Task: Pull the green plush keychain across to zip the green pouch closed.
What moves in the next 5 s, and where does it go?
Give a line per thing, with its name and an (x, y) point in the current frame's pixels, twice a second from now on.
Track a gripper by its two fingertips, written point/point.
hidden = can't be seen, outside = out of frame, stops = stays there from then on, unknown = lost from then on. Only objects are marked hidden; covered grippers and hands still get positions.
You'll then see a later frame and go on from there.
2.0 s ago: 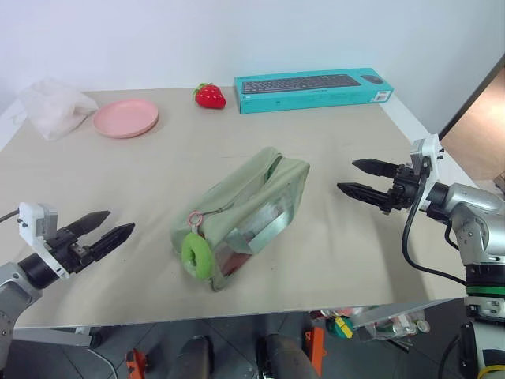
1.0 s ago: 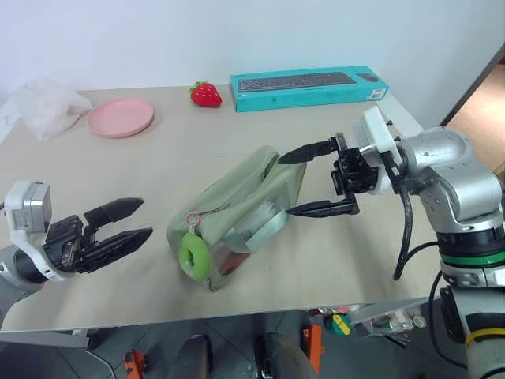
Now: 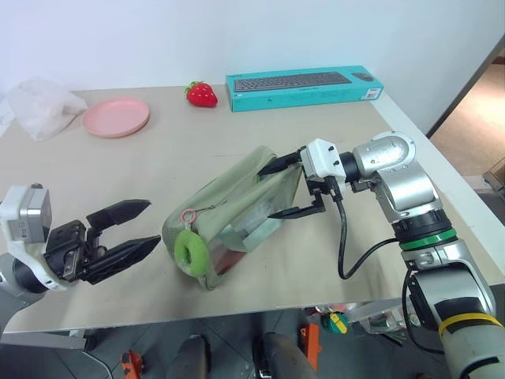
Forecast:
green zippered pouch: (232, 214) (231, 215) (231, 215) (232, 216) (228, 213) (231, 170) (240, 165) (232, 171) (221, 203) (226, 202) (219, 202)
green plush keychain: (191, 250) (189, 252) (189, 252) (194, 253) (191, 249) (170, 185) (170, 157) (154, 149) (141, 197) (146, 198) (137, 199)
left gripper: (151, 203)/(161, 236) (151, 201)/(161, 235) (155, 201)/(166, 234) (159, 201)/(169, 234) (159, 201)/(169, 232) (156, 202)/(168, 231) (146, 201)/(160, 230) (139, 201)/(153, 230) (135, 205)/(149, 238) (143, 202)/(158, 238) (151, 191)/(166, 231)
right gripper: (257, 174)/(267, 216) (261, 157)/(267, 201) (260, 155)/(267, 197) (254, 179)/(259, 206) (260, 188)/(259, 197) (265, 155)/(260, 164) (266, 149)/(262, 155) (254, 152)/(250, 156) (238, 170)/(232, 189) (277, 145)/(278, 186) (303, 165)/(301, 200)

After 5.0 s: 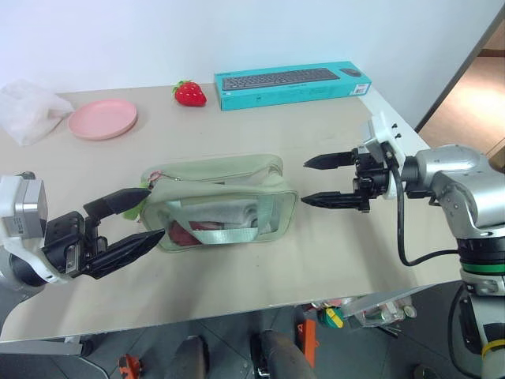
green plush keychain: (137, 199) (138, 200) (138, 200) (138, 201) (141, 181) (154, 151) (182, 164) (181, 167) (181, 167) (183, 171) (187, 171)
left gripper: (151, 191)/(166, 231) (145, 192)/(160, 225) (138, 193)/(154, 219) (136, 200)/(148, 213) (138, 182)/(142, 185) (149, 150)/(157, 159) (170, 170)/(186, 190) (118, 187)/(128, 205) (149, 207)/(161, 220) (158, 209)/(162, 211) (160, 211)/(165, 212)
right gripper: (303, 165)/(301, 200) (295, 176)/(292, 201) (287, 188)/(283, 201) (280, 197)/(276, 202) (280, 197)/(276, 201) (280, 196)/(276, 201) (280, 196)/(276, 201) (279, 196)/(275, 201) (278, 196)/(274, 201) (279, 197)/(275, 203) (278, 166)/(275, 193)

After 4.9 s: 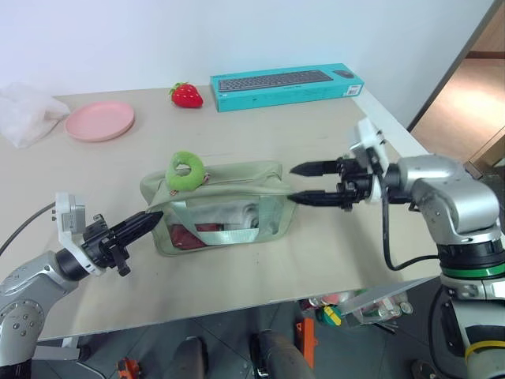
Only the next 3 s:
green zippered pouch: (219, 207) (223, 207) (224, 207) (224, 207) (226, 208) (231, 206) (239, 205)
green plush keychain: (186, 171) (189, 171) (190, 171) (190, 171) (196, 164) (281, 151) (339, 149)
left gripper: (159, 211)/(164, 212) (163, 211)/(166, 212) (165, 211)/(168, 212) (165, 211)/(169, 213) (169, 212)/(173, 214) (172, 213)/(176, 215) (179, 216)/(184, 217)
right gripper: (290, 171)/(286, 197) (234, 147)/(230, 180) (197, 155)/(198, 192) (189, 168)/(190, 189) (201, 163)/(200, 173) (285, 149)/(283, 156) (342, 144)/(339, 151)

